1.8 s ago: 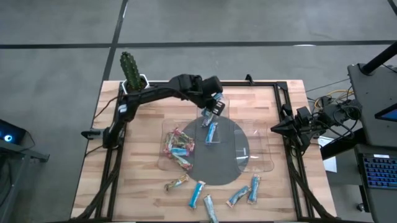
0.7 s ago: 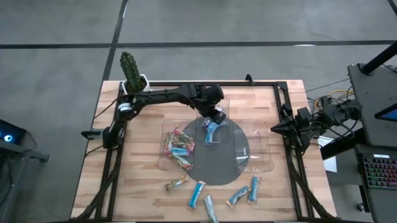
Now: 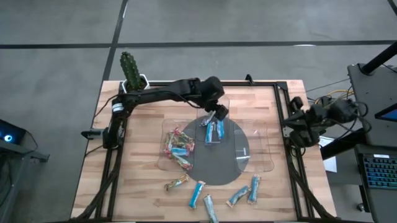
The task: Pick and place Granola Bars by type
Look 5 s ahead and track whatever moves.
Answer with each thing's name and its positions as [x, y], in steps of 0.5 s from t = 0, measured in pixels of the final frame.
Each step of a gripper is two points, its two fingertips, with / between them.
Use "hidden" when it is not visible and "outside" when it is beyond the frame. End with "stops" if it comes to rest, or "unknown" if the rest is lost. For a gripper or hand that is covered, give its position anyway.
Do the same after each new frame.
robot's left gripper: [219, 110]/[225, 114] [225, 99]/[229, 106] [225, 116]/[227, 126] [220, 139]/[221, 150] [217, 149]/[219, 158] [219, 155]/[220, 163] [197, 143]/[197, 143] [157, 130]/[157, 130] [136, 131]/[136, 131] [127, 117]/[127, 117] [128, 115]/[128, 115]
robot's right gripper: [281, 123]/[281, 123] [269, 131]/[269, 131] [263, 141]/[263, 141] [261, 143]/[261, 143] [263, 142]/[263, 142] [265, 141]/[265, 141] [265, 141]/[265, 141] [265, 140]/[265, 140] [263, 134]/[263, 134] [267, 130]/[267, 130] [271, 121]/[271, 121]

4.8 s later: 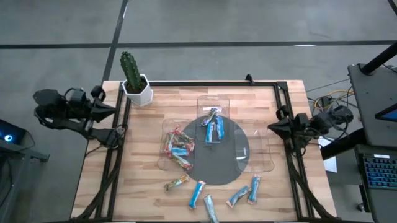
robot's right gripper: [268, 127]/[268, 127] [275, 116]/[275, 116] [258, 122]/[258, 121] [234, 142]/[233, 130] [220, 159]/[219, 141] [212, 171]/[211, 153] [211, 181]/[208, 164] [209, 188]/[203, 174] [221, 194]/[217, 180] [242, 207]/[236, 194] [246, 207]/[238, 197]

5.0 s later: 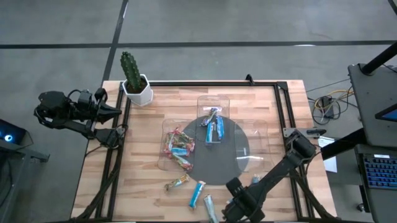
light blue and silver granola bar: [238, 196] [238, 196] [238, 196] [238, 196] hidden hidden hidden hidden hidden hidden [238, 116]
robot's right gripper: [246, 207]/[238, 197] [243, 204]/[237, 194] [239, 202]/[233, 192] [238, 201]/[232, 192] [236, 198]/[234, 195] [237, 195]/[236, 194] [221, 180]/[221, 179] [208, 136]/[209, 135] [209, 116]/[209, 115] [216, 116]/[216, 116] [235, 121]/[235, 120]

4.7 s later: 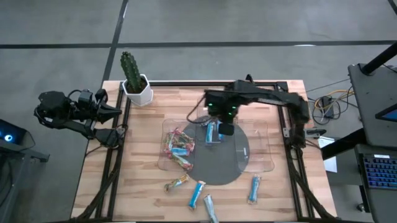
light blue and silver granola bar: hidden [240, 120] [249, 137] [252, 144] [247, 149] stops
robot's left gripper: [130, 116]/[130, 116] [130, 116]/[130, 116] [130, 113]/[130, 113] [130, 113]/[130, 113] [130, 113]/[130, 113] [130, 113]/[130, 113] [132, 113]/[132, 113] [143, 116]/[143, 116] [156, 126]/[156, 126] [167, 145]/[167, 145] [170, 177]/[170, 177]
robot's right gripper: [223, 119]/[223, 119] [242, 125]/[242, 124] [247, 139]/[248, 138] [251, 141]/[252, 140] [248, 142]/[251, 136] [243, 129]/[244, 123] [257, 127]/[256, 123] [259, 132]/[259, 131] [266, 130]/[266, 130] stops

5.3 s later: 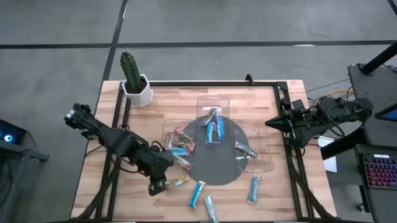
robot's left gripper: [165, 180]/[165, 180] [171, 186]/[173, 193] [176, 193]/[179, 200] [166, 194]/[170, 201] [166, 187]/[172, 192] [167, 181]/[172, 187] [167, 182]/[173, 187] [172, 182]/[176, 189] [171, 180]/[174, 187] [175, 184]/[178, 192] [168, 184]/[173, 191]

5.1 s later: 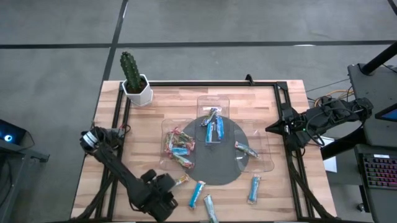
gold granola bar: [177, 182] [177, 182] [179, 184] [182, 186] [184, 188] hidden hidden hidden hidden hidden hidden
robot's left gripper: [166, 186]/[171, 192] [167, 187]/[167, 188] [159, 183]/[159, 183] [170, 182]/[170, 182] [182, 199]/[182, 199] [186, 195]/[186, 195] [187, 185]/[187, 185] [188, 184]/[188, 184] [188, 197]/[188, 197] [190, 201]/[190, 201] [190, 197]/[194, 204]

